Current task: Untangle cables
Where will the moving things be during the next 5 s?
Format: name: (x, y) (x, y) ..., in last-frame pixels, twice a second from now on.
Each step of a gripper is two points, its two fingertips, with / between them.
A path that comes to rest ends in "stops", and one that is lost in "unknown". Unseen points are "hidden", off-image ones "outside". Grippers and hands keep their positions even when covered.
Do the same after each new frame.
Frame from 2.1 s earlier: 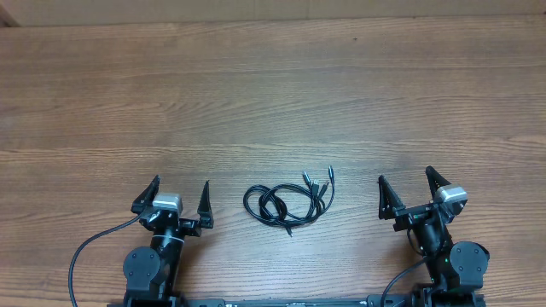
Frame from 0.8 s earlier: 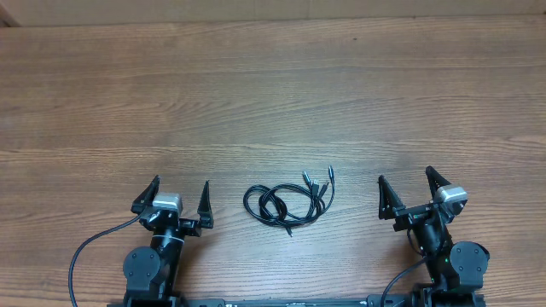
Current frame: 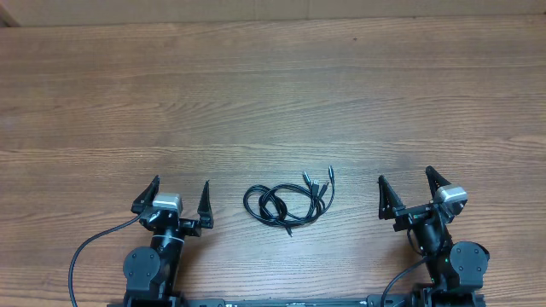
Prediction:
robot's left gripper: (160, 178)/(205, 183) (161, 187)/(206, 192) (157, 181)/(203, 188) (165, 176)/(209, 183) (162, 174)/(207, 182) (167, 174)/(211, 183) (168, 177)/(212, 186) (168, 177)/(212, 186) (170, 178)/(213, 187) (169, 176)/(213, 184) (172, 174)/(216, 184)

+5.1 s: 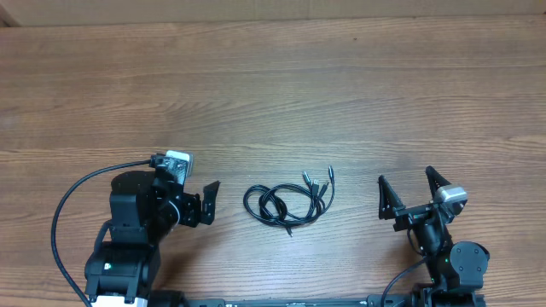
tangled black cables: (288, 204) (288, 204) (288, 204) (288, 204) (288, 204) (288, 204) (288, 204) (289, 203) (281, 190) (283, 169) (316, 169)
robot's left gripper: (173, 174)/(216, 184) (183, 175)/(225, 187) (192, 178)/(231, 193) (200, 180)/(238, 198) (219, 175)/(255, 190) (215, 180)/(251, 193) (213, 188)/(249, 201) (230, 191)/(242, 196) (251, 141)/(251, 141) (269, 158)/(270, 158) (275, 157)/(275, 157)
robot's right gripper: (384, 177)/(426, 169) (384, 177)/(426, 169) (384, 177)/(426, 169) (384, 177)/(426, 169) (384, 177)/(426, 169) (384, 177)/(426, 169) (384, 177)/(426, 169) (384, 177)/(426, 169) (384, 177)/(426, 169) (375, 183)/(411, 172) (362, 199)/(381, 189)

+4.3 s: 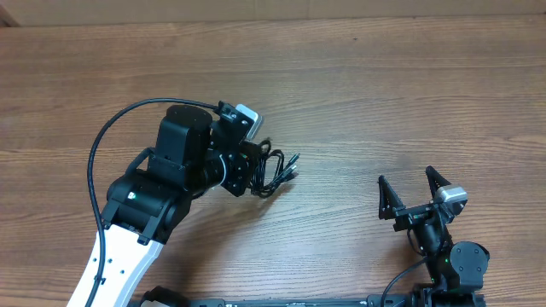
tangled black cables: (270, 170) (303, 169) (336, 168) (354, 163) (351, 148) (361, 151) (358, 151) (342, 158) (347, 158) (358, 164) (358, 163)
robot's left gripper: (259, 150)/(259, 151) (274, 157)/(275, 157) (306, 149)/(306, 149) (352, 141)/(352, 141) (347, 114)/(347, 115) (364, 126)/(364, 126) (336, 138)/(336, 138) (293, 165)/(293, 165) (350, 129)/(350, 129) (382, 138)/(383, 138) (363, 139)/(363, 139)
robot's right gripper: (384, 177)/(426, 169) (372, 207)/(403, 201) (364, 194)/(376, 193) (367, 171)/(376, 172) (353, 152)/(357, 151) (356, 148)/(357, 147) (357, 143)/(357, 143) (376, 130)/(376, 130) (359, 151)/(366, 158) (367, 155)/(382, 171) (382, 151)/(397, 165)

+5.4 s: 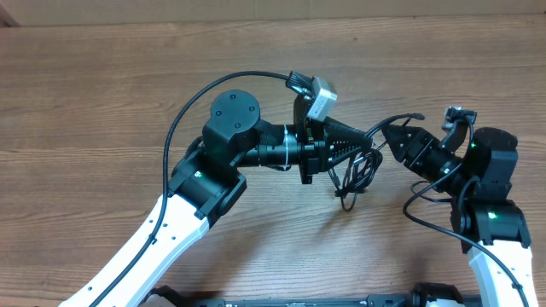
tangled black cables: (362, 163) (371, 146) (371, 154) (366, 159) (367, 169) (362, 183) (359, 181) (355, 179) stops
robot's left gripper: (368, 141)/(368, 142) (334, 132)/(336, 133) (317, 146)/(342, 182) (348, 169)/(352, 184) (351, 175)/(351, 175) (346, 172)/(346, 172) (338, 150)/(338, 150) (346, 162)/(346, 162) (348, 164)/(349, 166) (359, 169)/(359, 169) (367, 166)/(367, 166)
robot's right gripper: (386, 130)/(396, 137) (390, 129)/(390, 129) (393, 133)/(393, 133) (385, 139)/(385, 139) (406, 144)/(406, 144) (378, 142)/(401, 156) (366, 150)/(372, 166) (366, 149)/(370, 162) (368, 155)/(368, 156) (368, 155)/(369, 156) (373, 152)/(373, 152)

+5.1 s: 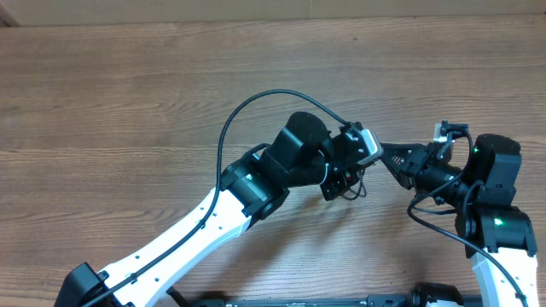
tangled black cables: (353, 177) (346, 181) (337, 179) (328, 174) (327, 179) (330, 182) (343, 178) (332, 177) (340, 162) (366, 164) (354, 186)
robot's left gripper: (372, 162)/(372, 162) (387, 145)/(387, 145) (367, 111)/(367, 111) (360, 121)/(361, 121) (371, 134)/(371, 134) (381, 142)/(381, 142) (343, 138)/(343, 138) (325, 140)/(325, 140) (352, 120)/(352, 120) (376, 147)/(376, 147) (361, 134)/(361, 134)
robot's right gripper: (377, 151)/(377, 151) (374, 157)/(374, 157) (375, 162)/(375, 162) (359, 149)/(362, 163) (366, 132)/(367, 150) (370, 140)/(370, 140) (401, 134)/(401, 134) (411, 134)/(410, 137) (411, 129)/(405, 153) (397, 129)/(401, 152) (393, 146)/(399, 169)

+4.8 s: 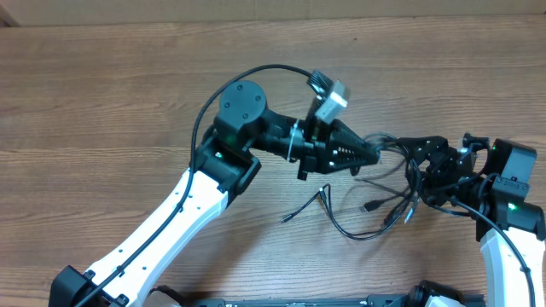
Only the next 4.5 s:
tangled black cables: (375, 190) (322, 179) (291, 174) (284, 175) (284, 175) (280, 175) (277, 165) (278, 164) (279, 174) (279, 184)
robot's left gripper: (377, 159)/(377, 159) (322, 110)/(322, 110) (209, 135)/(251, 133) (212, 155)/(252, 157) (219, 164)/(245, 165) (247, 162)/(247, 162) (268, 52)/(268, 52) (295, 68)/(296, 68) (305, 85)/(305, 85) (311, 94)/(311, 95)
robot's right gripper: (398, 144)/(406, 171) (389, 146)/(394, 168) (389, 147)/(395, 168) (389, 147)/(396, 169) (389, 147)/(396, 169) (389, 147)/(397, 170) (391, 147)/(401, 172) (388, 149)/(399, 171) (348, 155)/(366, 161) (305, 176)/(332, 182)

